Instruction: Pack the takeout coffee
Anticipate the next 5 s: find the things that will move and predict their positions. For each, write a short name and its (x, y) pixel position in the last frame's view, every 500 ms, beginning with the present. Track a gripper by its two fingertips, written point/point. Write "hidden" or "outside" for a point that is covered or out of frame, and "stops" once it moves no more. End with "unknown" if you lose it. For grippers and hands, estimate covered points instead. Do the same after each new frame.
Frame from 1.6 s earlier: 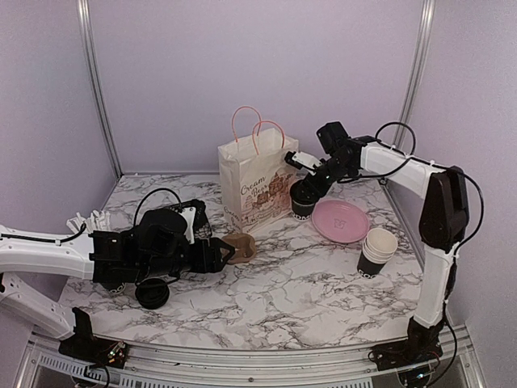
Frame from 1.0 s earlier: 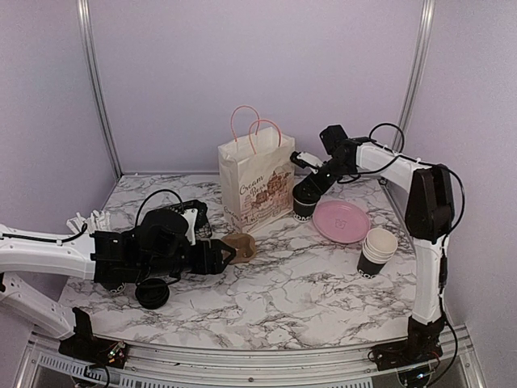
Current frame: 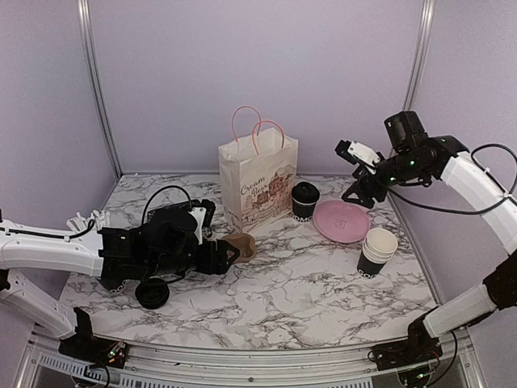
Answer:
stack of paper cups: (376, 253) (376, 253) (375, 253) (377, 247) (386, 234) (354, 236) (333, 247) (325, 251) stops
single black paper cup: (378, 248) (378, 248) (378, 247) (380, 240) (389, 227) (360, 229) (338, 238) (330, 242) stops
robot's left gripper: (215, 250)/(238, 253) (215, 252)/(239, 256) (217, 252)/(241, 255) (217, 252)/(241, 255) (219, 257)/(243, 261) (238, 251)/(263, 261) (286, 236)/(314, 250) (302, 237)/(323, 235) (301, 242)/(320, 239) stops
robot's right gripper: (344, 198)/(355, 177) (375, 254)/(378, 237) (376, 250)/(379, 243) (377, 247)/(377, 246) (391, 224)/(391, 224) (371, 226)/(371, 226) (348, 236)/(348, 235) (335, 243)/(335, 243) stops

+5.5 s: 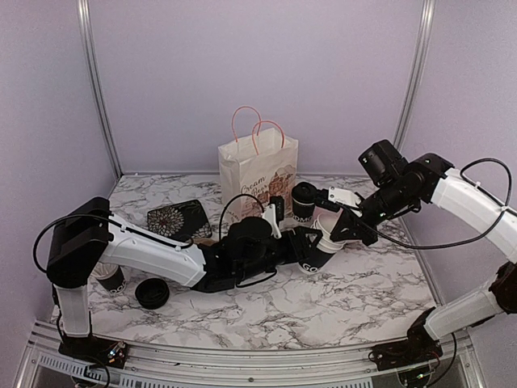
stack of paper cups: (321, 247) (324, 239) (324, 238) (326, 238) (331, 238) (336, 238) (333, 246) (331, 252) stops
single black paper cup: (326, 237) (328, 230) (329, 229) (330, 230) (335, 230) (340, 230) (339, 230) (335, 227) (328, 220) (312, 239) (295, 267)
robot's left gripper: (303, 239)/(319, 234) (301, 238)/(317, 232) (293, 248)/(309, 243) (304, 234)/(322, 228) (306, 237)/(322, 231) (314, 240)/(327, 231) (316, 240)/(329, 231) (306, 254)/(319, 246) (293, 240)/(312, 234) (230, 222)/(258, 218) (200, 207)/(231, 207)
robot's right gripper: (332, 238)/(332, 238) (333, 233)/(333, 232) (335, 231)/(335, 231) (334, 233)/(334, 233) (333, 235)/(333, 234) (338, 235)/(338, 235) (340, 235)/(340, 234) (338, 233)/(338, 233) (337, 219)/(337, 219) (310, 258)/(310, 258) (293, 293)/(292, 293)

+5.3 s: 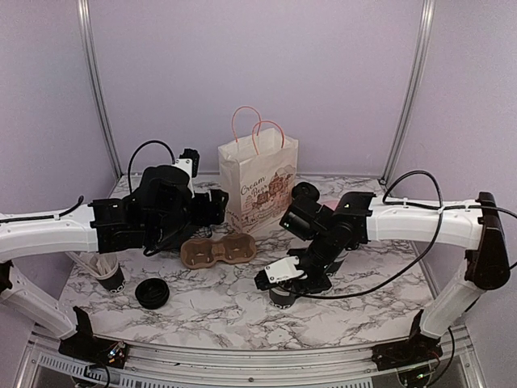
stack of paper cups: (332, 253) (332, 253) (331, 253) (337, 251) (365, 242) (391, 230) stops
robot's left gripper: (194, 195)/(227, 197) (205, 195)/(235, 204) (220, 206)/(248, 217) (228, 214)/(252, 224) (223, 210)/(255, 223) (231, 217)/(260, 231) (226, 221)/(256, 240) (200, 257)/(217, 267) (166, 278)/(184, 288) (159, 285)/(176, 293) (161, 294)/(170, 298)
robot's right gripper: (291, 299)/(286, 288) (320, 250)/(319, 231) (337, 257)/(337, 242) (338, 257)/(338, 257) (371, 239)/(371, 239) (390, 225)/(390, 225) (388, 225)/(396, 216) (359, 222)/(369, 198) (342, 235)/(344, 215) (342, 238)/(343, 218) (340, 245)/(340, 226)

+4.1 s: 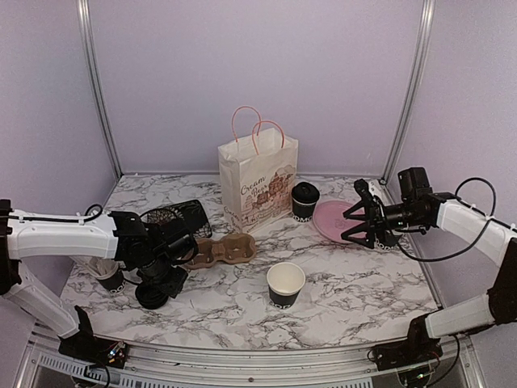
black plastic lid: (152, 292) (152, 292) (152, 292) (157, 291) (210, 237) (241, 206) (261, 186) (281, 166) (287, 161) (289, 162) (293, 170)
robot's left gripper: (164, 281)/(180, 290) (158, 290)/(173, 297) (162, 295)/(169, 299) (169, 295)/(173, 296) (222, 248)/(224, 249) (281, 182)/(282, 182) (293, 170)/(294, 170) (294, 164)/(295, 164) (295, 162)/(296, 162) (297, 164)/(298, 164) (285, 178)/(295, 180)
robot's right gripper: (342, 236)/(344, 216) (341, 240)/(342, 220) (340, 246)/(340, 228) (339, 249)/(339, 231) (340, 222)/(340, 205) (322, 172)/(317, 161) (306, 162)/(292, 156) (300, 169)/(284, 163) (298, 169)/(282, 163) (296, 166)/(282, 163) (298, 171)/(288, 165)

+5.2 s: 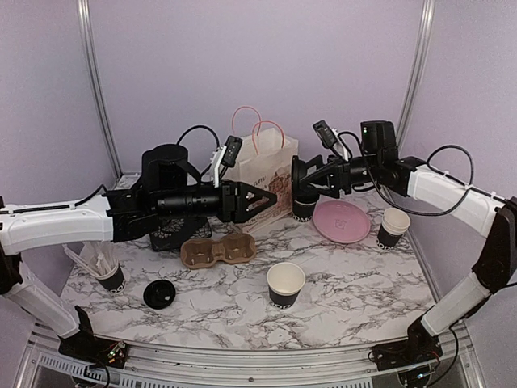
black plastic lid: (297, 179) (293, 234) (295, 265) (291, 269) (288, 272) (287, 274) (285, 276) (285, 277) (282, 278) stops
robot's left gripper: (262, 195)/(276, 199) (227, 219)/(247, 224) (221, 227)/(241, 232) (221, 228)/(241, 234) (221, 228)/(241, 234) (221, 230)/(242, 236) (218, 228)/(241, 234) (230, 271)/(244, 276) (246, 286)/(256, 289) (239, 286)/(254, 290) (244, 274)/(258, 269)
robot's right gripper: (299, 184)/(293, 176) (299, 245)/(293, 225) (302, 277)/(294, 254) (297, 278)/(291, 256) (295, 282)/(289, 259) (293, 286)/(287, 260) (291, 283)/(284, 254) (309, 272)/(307, 255) (301, 273)/(300, 262) (305, 274)/(303, 257) (303, 271)/(304, 262)

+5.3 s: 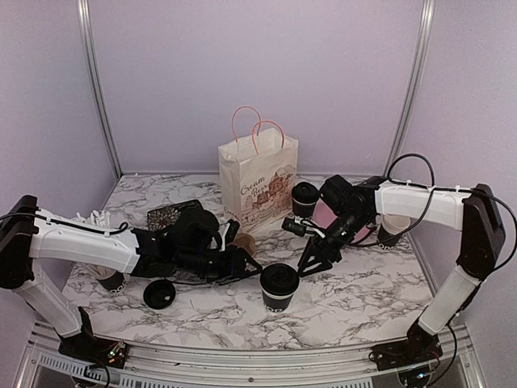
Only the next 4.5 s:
robot's left gripper: (250, 275)/(261, 271) (253, 281)/(263, 278) (258, 277)/(267, 274) (257, 268)/(269, 268) (257, 256)/(275, 255) (246, 275)/(259, 270) (255, 276)/(267, 271) (258, 276)/(268, 273) (258, 273)/(268, 271) (255, 266)/(268, 265)
robot's right gripper: (300, 274)/(301, 267) (298, 281)/(299, 275) (300, 287)/(300, 284) (299, 285)/(300, 281) (306, 290)/(305, 281) (308, 267)/(309, 263) (305, 268)/(305, 266) (303, 272)/(303, 271) (304, 273)/(306, 272) (306, 259)/(308, 251)

